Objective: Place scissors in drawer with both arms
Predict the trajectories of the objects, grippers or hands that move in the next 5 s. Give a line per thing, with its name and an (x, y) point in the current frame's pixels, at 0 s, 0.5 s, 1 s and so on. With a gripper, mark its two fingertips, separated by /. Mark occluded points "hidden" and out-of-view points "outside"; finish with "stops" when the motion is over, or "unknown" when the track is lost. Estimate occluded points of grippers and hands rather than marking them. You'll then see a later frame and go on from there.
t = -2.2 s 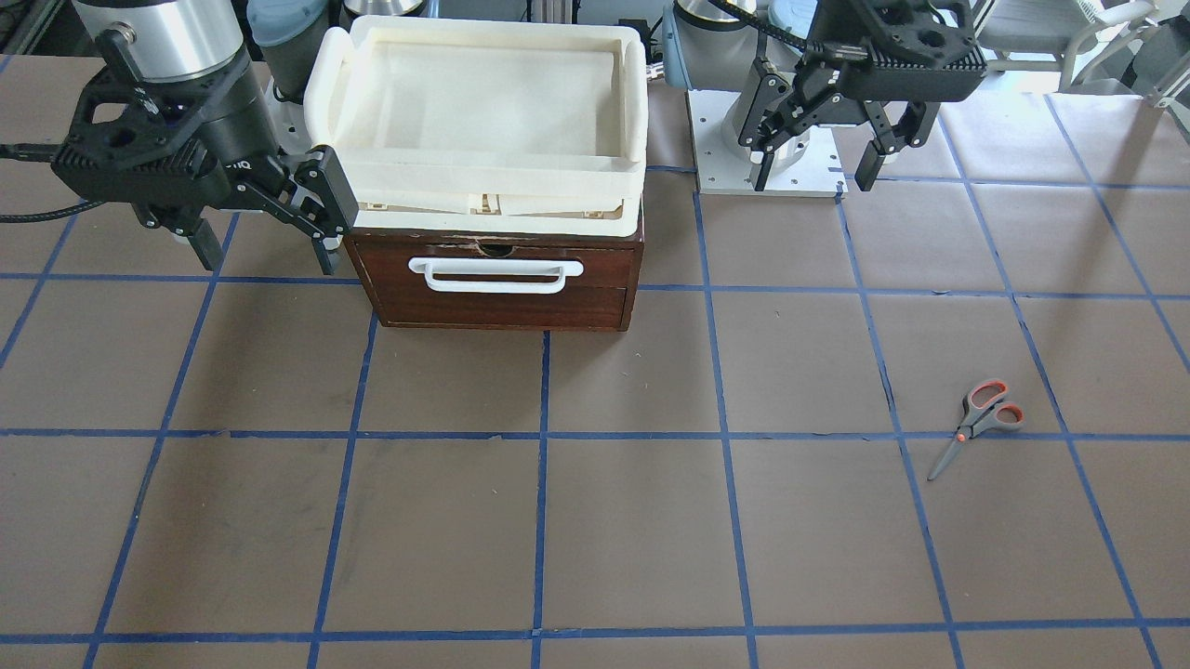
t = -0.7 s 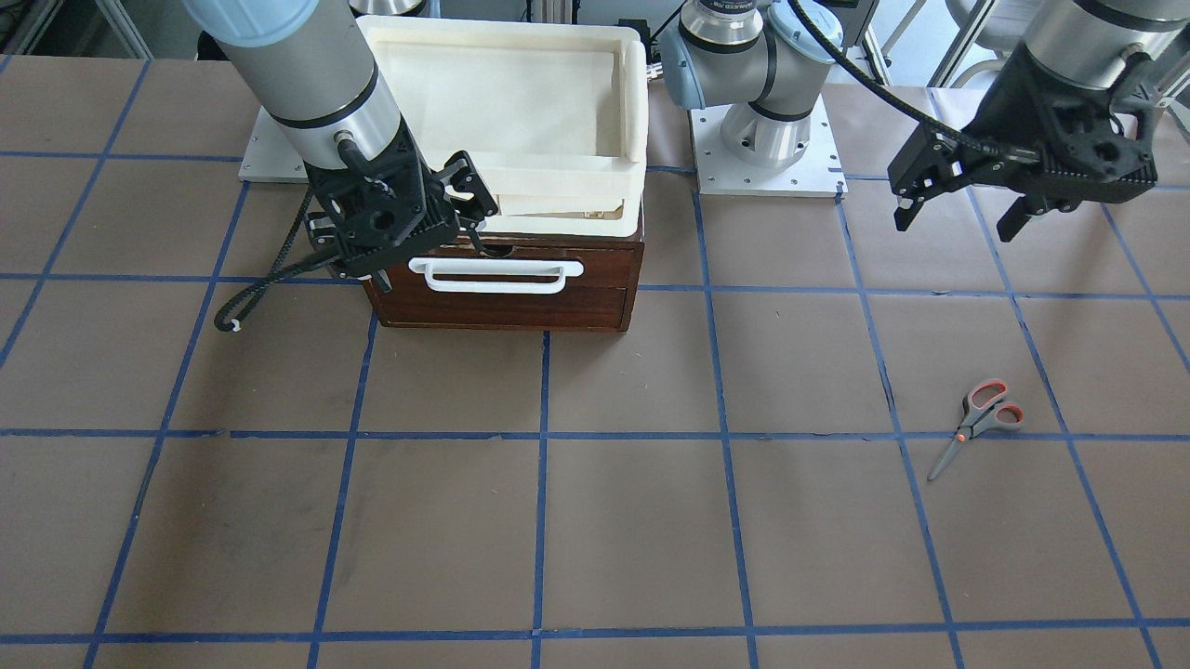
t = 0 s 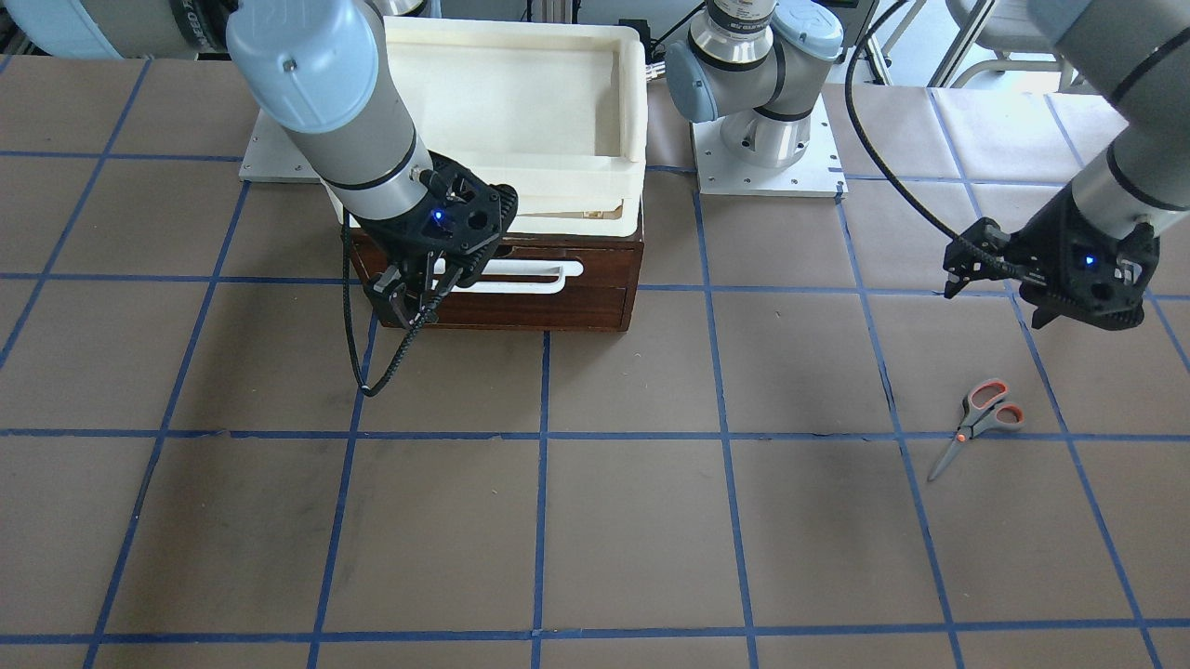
orange-and-grey scissors: (978, 422) (978, 422) (978, 422) (978, 422) (978, 422) (978, 422) (983, 423) (992, 426) (1002, 429) (998, 429) (989, 429)
wooden drawer with white handle: (496, 238) (496, 238) (496, 238) (496, 238) (496, 238) (496, 238) (496, 240) (495, 245) (495, 250) (495, 263) (495, 279)
robot's left gripper: (1033, 346)/(958, 316) (1040, 403)/(973, 370) (1021, 436)/(965, 401) (1002, 443)/(946, 404) (996, 447)/(942, 409) (992, 448)/(950, 417) (978, 442)/(955, 424) (978, 440)/(961, 426) (996, 444)/(977, 429) (1000, 452)/(980, 435) (988, 449)/(968, 431)
robot's right gripper: (469, 254)/(437, 325) (468, 277)/(462, 350) (484, 278)/(489, 349) (481, 271)/(487, 342) (484, 268)/(484, 338) (483, 274)/(483, 337) (481, 285)/(482, 328) (472, 293)/(473, 329) (475, 310)/(475, 335) (477, 340)/(478, 365) (477, 362)/(478, 388)

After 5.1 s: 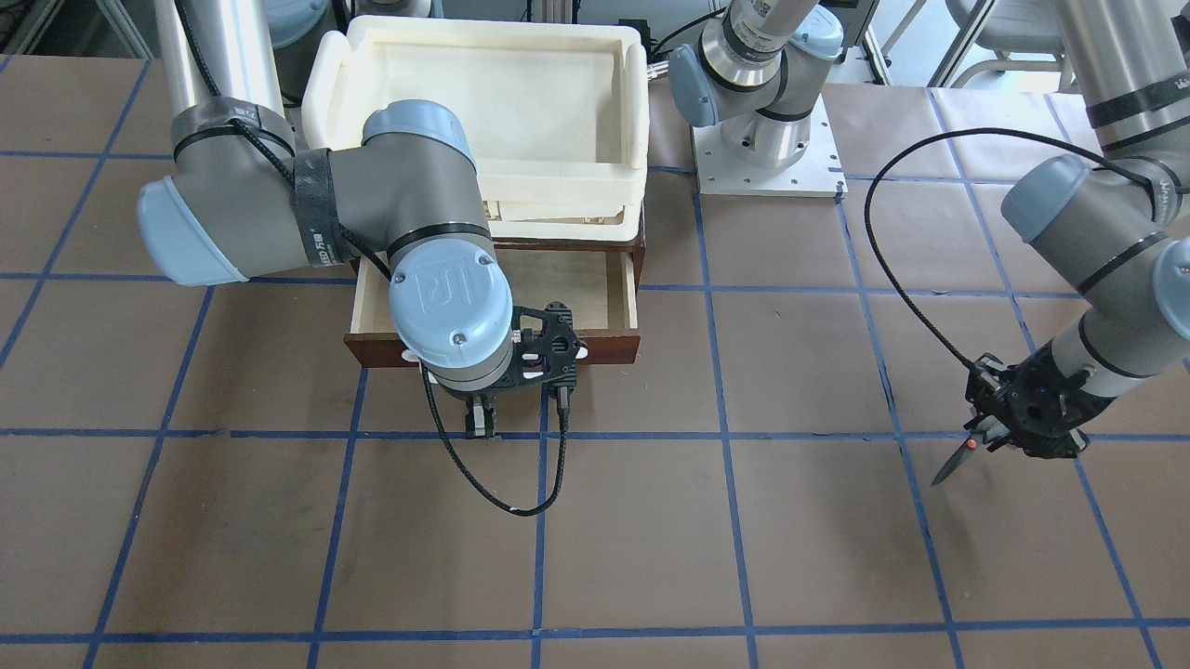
orange-and-grey scissors: (987, 429) (969, 419) (944, 406) (905, 387) (866, 368) (783, 343) (694, 317) (624, 302) (585, 305) (546, 308) (540, 320)
wooden drawer with white handle: (495, 282) (492, 302) (491, 317) (490, 325) stops
robot's left gripper: (986, 447)/(966, 429) (971, 436)/(951, 416) (960, 424)/(940, 402) (920, 406)/(899, 384) (870, 382)/(851, 359) (794, 350)/(779, 326) (715, 334)/(702, 309) (600, 311)/(594, 287) (544, 318)/(541, 295) (533, 321)/(532, 298) (529, 332)/(528, 309)
robot's right gripper: (478, 367)/(479, 393) (473, 392)/(473, 418) (472, 416)/(472, 442) (472, 430)/(471, 456) (470, 433)/(470, 459) (453, 392)/(442, 458) (382, 280)/(326, 362) (378, 197)/(285, 247) (383, 179)/(278, 197) (366, 186)/(263, 184) (365, 180)/(263, 178)

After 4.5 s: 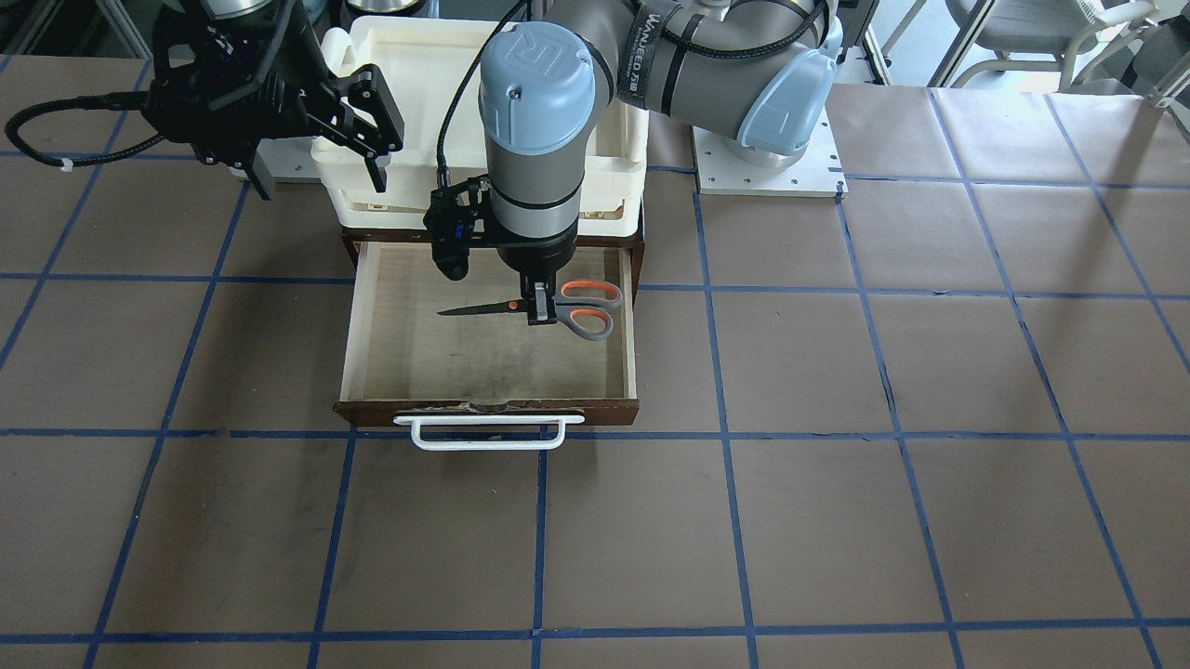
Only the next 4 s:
orange-and-grey scissors: (543, 308) (540, 321) (539, 335) (537, 351) stops
robot's left gripper: (533, 322)/(531, 299) (529, 333)/(528, 310) (527, 334)/(525, 310) (523, 333)/(520, 297) (589, 321)/(574, 275) (777, 295)/(718, 244) (882, 265)/(788, 235) (896, 207)/(802, 203) (881, 191)/(791, 191)

